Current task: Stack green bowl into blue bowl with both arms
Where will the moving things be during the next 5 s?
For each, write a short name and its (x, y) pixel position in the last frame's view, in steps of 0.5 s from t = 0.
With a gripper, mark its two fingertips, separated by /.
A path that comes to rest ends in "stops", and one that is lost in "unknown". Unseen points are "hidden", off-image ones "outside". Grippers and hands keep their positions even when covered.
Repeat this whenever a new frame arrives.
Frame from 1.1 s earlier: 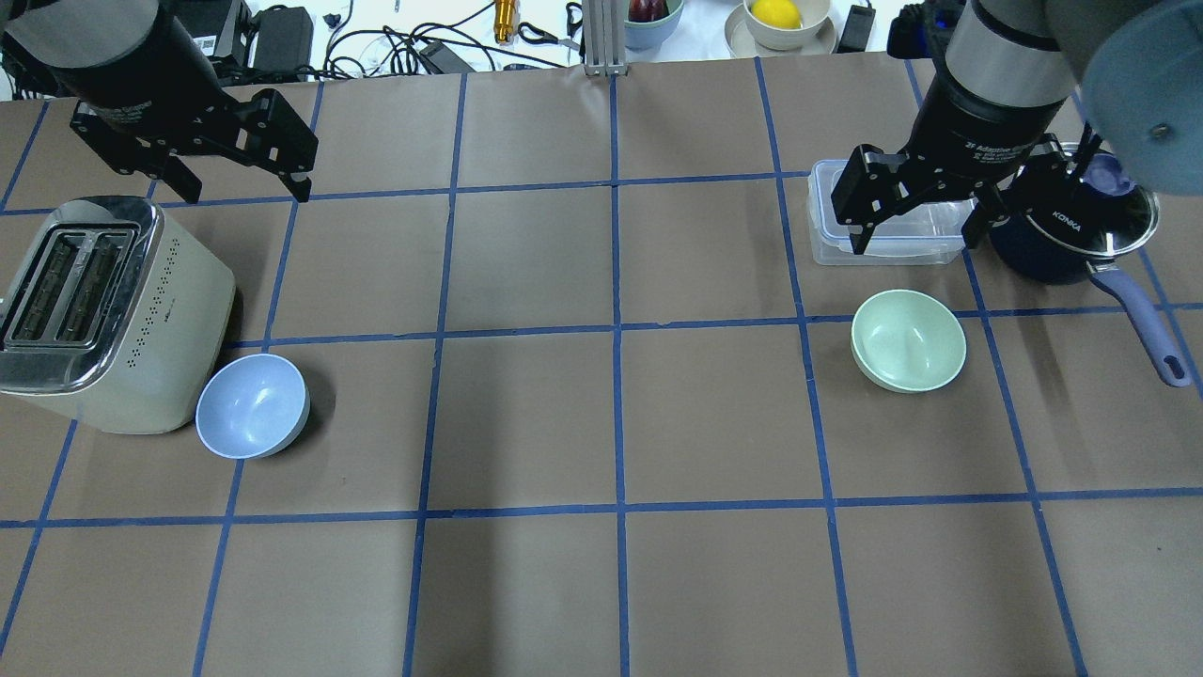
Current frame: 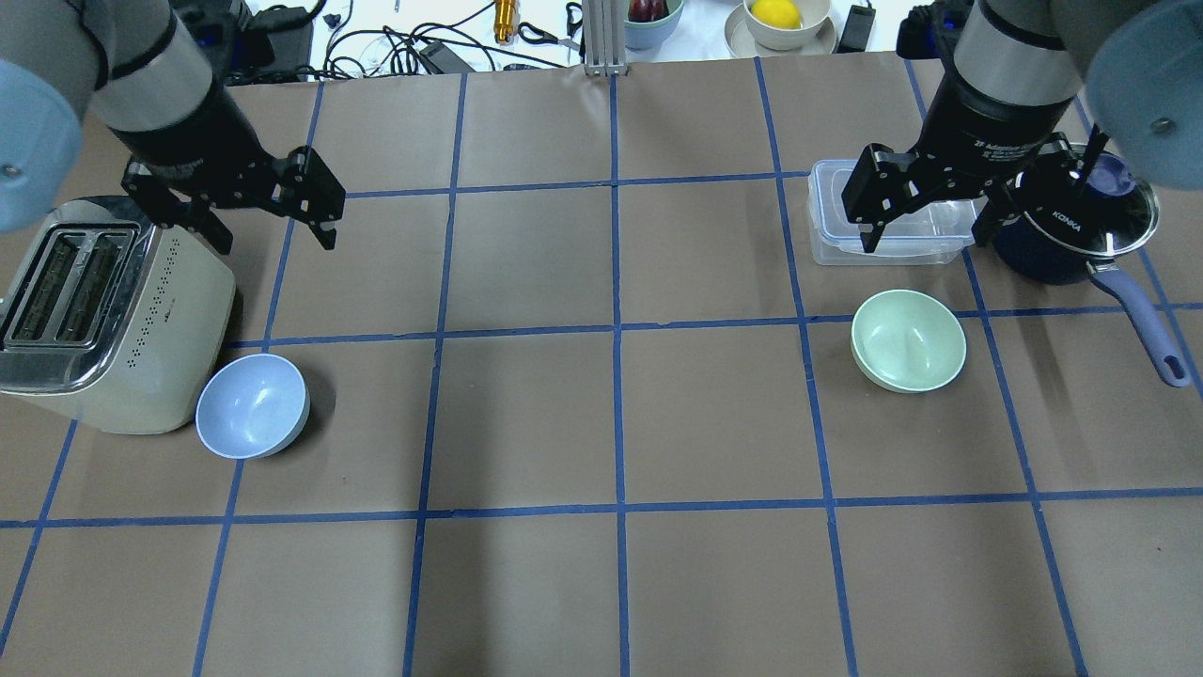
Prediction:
blue bowl: (252, 406) (252, 406) (252, 406) (252, 406) (285, 394) (399, 350) (513, 307) (579, 314) (605, 318) stops
green bowl: (908, 340) (908, 340) (908, 340) (908, 340) (910, 339) (916, 333) (923, 327) (943, 293) (944, 281) (902, 256) (785, 239)
robot's left gripper: (256, 303)/(344, 297) (267, 383)/(344, 376) (272, 411)/(344, 407) (280, 423)/(336, 421) (306, 418)/(311, 418) (406, 352)/(410, 352) (560, 303)/(564, 303) (629, 315)/(633, 315) (631, 302)/(666, 299) (516, 235)/(587, 235) (347, 210)/(426, 213)
robot's right gripper: (901, 235)/(1003, 232) (1005, 239)/(1095, 240) (984, 284)/(1063, 287) (945, 313)/(1015, 317) (925, 342)/(988, 346) (935, 357)/(962, 358) (962, 340)/(966, 340) (988, 300)/(991, 300) (989, 295)/(992, 295) (930, 260)/(934, 261) (765, 244)/(769, 245)

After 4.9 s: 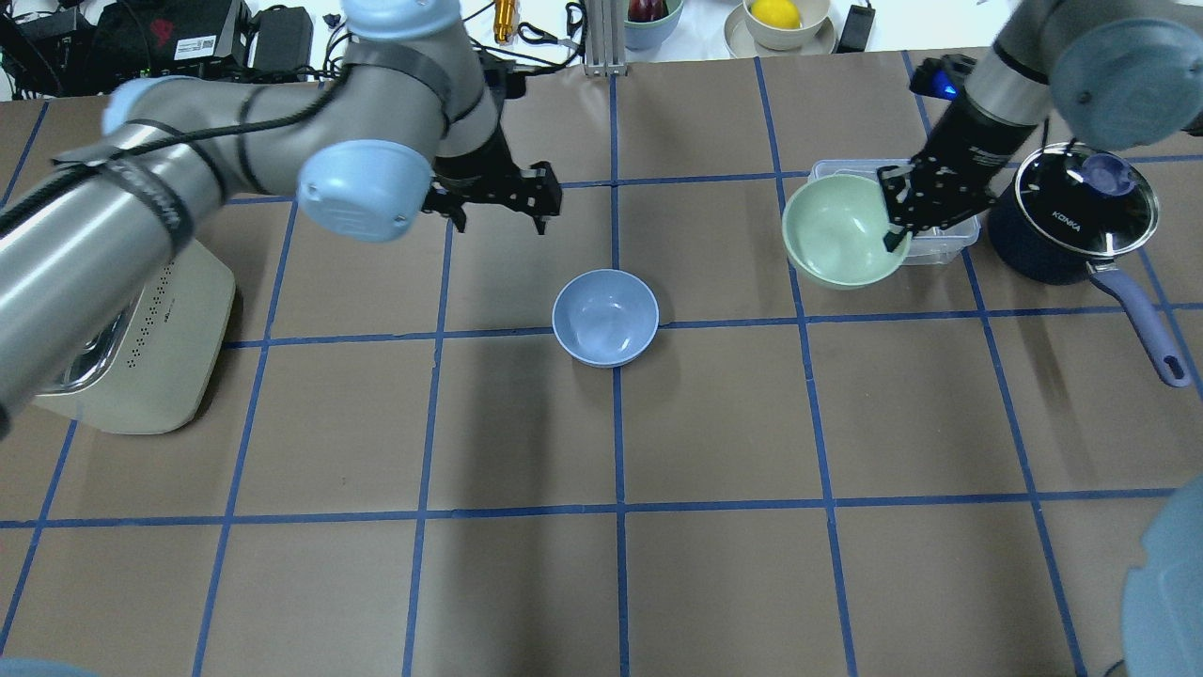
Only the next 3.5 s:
green bowl: (844, 231) (638, 259) (608, 279) (606, 297) (605, 310) stops
robot's left gripper: (390, 213)/(466, 215) (279, 201)/(367, 206) (254, 210)/(349, 212) (232, 187)/(330, 189) stops
robot's right gripper: (813, 240)/(816, 241) (675, 275)/(679, 275) (647, 308)/(650, 309) (637, 304)/(662, 307) (674, 252)/(748, 264) (806, 241)/(900, 244) (830, 249)/(932, 251) (831, 250)/(934, 254)

